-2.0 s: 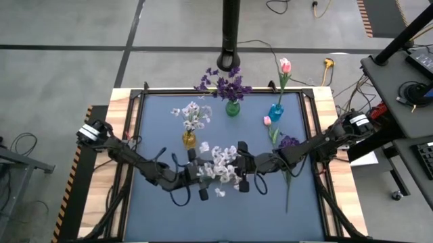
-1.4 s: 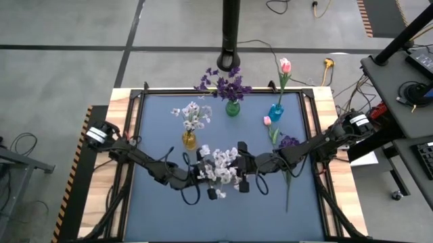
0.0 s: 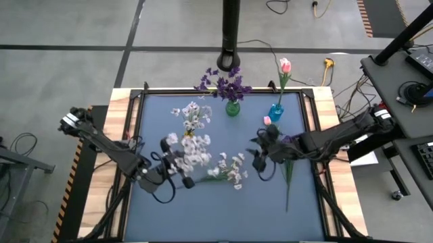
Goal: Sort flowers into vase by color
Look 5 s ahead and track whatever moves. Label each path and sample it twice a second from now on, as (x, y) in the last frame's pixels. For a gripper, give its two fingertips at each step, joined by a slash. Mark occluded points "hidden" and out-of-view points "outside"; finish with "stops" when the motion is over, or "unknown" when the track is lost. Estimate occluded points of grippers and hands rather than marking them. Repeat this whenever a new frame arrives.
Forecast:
white flower bunch: (191, 155) (187, 145) (183, 135) (181, 129) (184, 136) (188, 138) (181, 129) (178, 126) stops
robot's left gripper: (199, 151)/(199, 151) (187, 138)/(187, 138) (186, 127)/(186, 127) (186, 128)/(187, 129) (195, 139)/(195, 140) (195, 133)/(195, 134) (187, 127)/(187, 127) stops
robot's right gripper: (245, 150)/(249, 142) (254, 134)/(259, 128) (250, 133)/(255, 127) (249, 138)/(255, 132) (250, 135)/(256, 129) (250, 135)/(255, 129) (249, 134)/(254, 129) stops

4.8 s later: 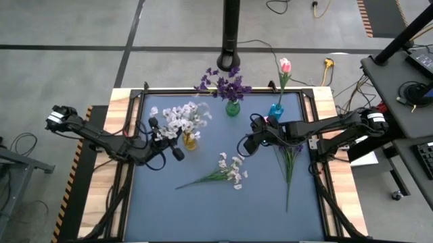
robot's left gripper: (185, 126)/(185, 126) (185, 126)/(186, 127) (183, 125)/(187, 129) (181, 123)/(186, 128) (182, 121)/(185, 125) (183, 122)/(185, 125) (182, 125)/(187, 131) (178, 128)/(185, 138) (168, 142)/(174, 153) (162, 157)/(168, 168) (164, 162)/(171, 174)
robot's right gripper: (246, 134)/(251, 129) (246, 135)/(251, 129) (246, 136)/(251, 130) (245, 137)/(251, 131) (245, 137)/(251, 131) (245, 137)/(251, 131) (245, 137)/(251, 131) (246, 141)/(250, 135) (257, 151)/(262, 145) (266, 146)/(271, 140) (266, 135)/(273, 131)

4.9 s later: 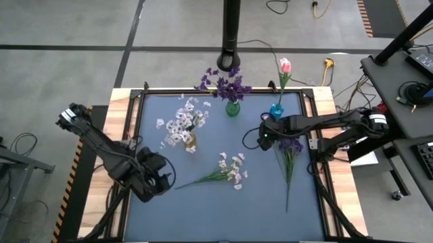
pink tulip: (274, 142) (273, 142) (272, 142) (270, 141) (265, 128) (270, 105) (290, 83) (294, 76) (293, 74) (292, 74) (290, 76)
robot's right gripper: (266, 137)/(273, 132) (267, 134)/(273, 130) (266, 136)/(271, 132) (264, 133)/(265, 133) (254, 126)/(254, 126) (263, 98)/(263, 98) (287, 77)/(287, 77) (295, 67)/(295, 67) (292, 68)/(293, 68) stops

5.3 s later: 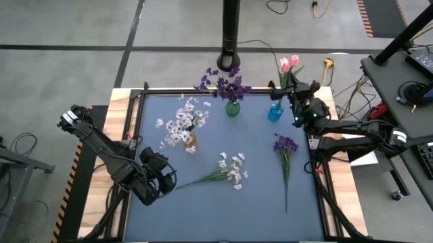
purple flower bunch: (286, 159) (286, 159) (286, 159) (286, 159) (286, 159) (286, 159) (286, 159) (286, 159) (280, 162) (276, 163) (267, 151)
robot's left gripper: (169, 159)/(176, 171) (169, 159)/(176, 171) (169, 159)/(176, 171) (170, 170)/(176, 181) (173, 185)/(177, 198) (181, 192)/(184, 207) (183, 189)/(187, 204) (176, 181)/(182, 194) stops
robot's right gripper: (289, 71)/(289, 71) (287, 74)/(290, 73) (283, 81)/(293, 79) (281, 93)/(295, 90) (258, 135)/(264, 125) (249, 165)/(253, 157) (279, 172)/(289, 164) (281, 173)/(292, 167) (280, 174)/(284, 171) (280, 174)/(281, 173) (274, 166)/(275, 166)

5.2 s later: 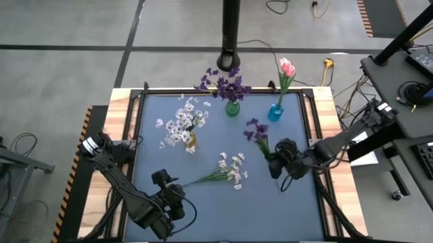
purple flower bunch: (262, 144) (261, 128) (259, 112) (270, 82) (262, 76) (259, 74) (259, 74) (257, 74) (253, 77) (254, 86) (255, 92)
robot's right gripper: (266, 158)/(267, 158) (257, 134)/(258, 133) (247, 122)/(247, 121) (256, 89)/(257, 88) (251, 81)/(252, 80) (250, 80)/(251, 79) (250, 79)/(251, 79) (249, 80)/(249, 80) (246, 82)/(247, 81) (244, 84)/(248, 81) (239, 92)/(246, 85)

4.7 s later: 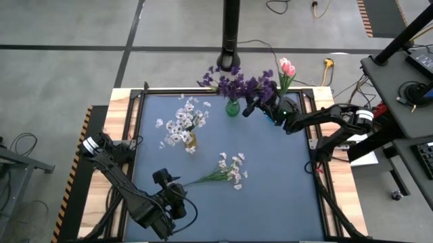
purple flower bunch: (255, 90) (255, 94) (255, 97) (255, 97) (254, 97) (253, 95) (252, 93) (253, 91) (253, 88) (248, 86) (242, 86)
robot's right gripper: (242, 87)/(247, 83) (238, 95)/(247, 87) (240, 102)/(249, 93) (242, 105)/(251, 95) (244, 102)/(251, 94) (246, 98)/(248, 95) (247, 96)/(248, 95) (248, 93)/(249, 92) (248, 92)/(249, 91) (248, 88)/(250, 87) (240, 90)/(242, 89)

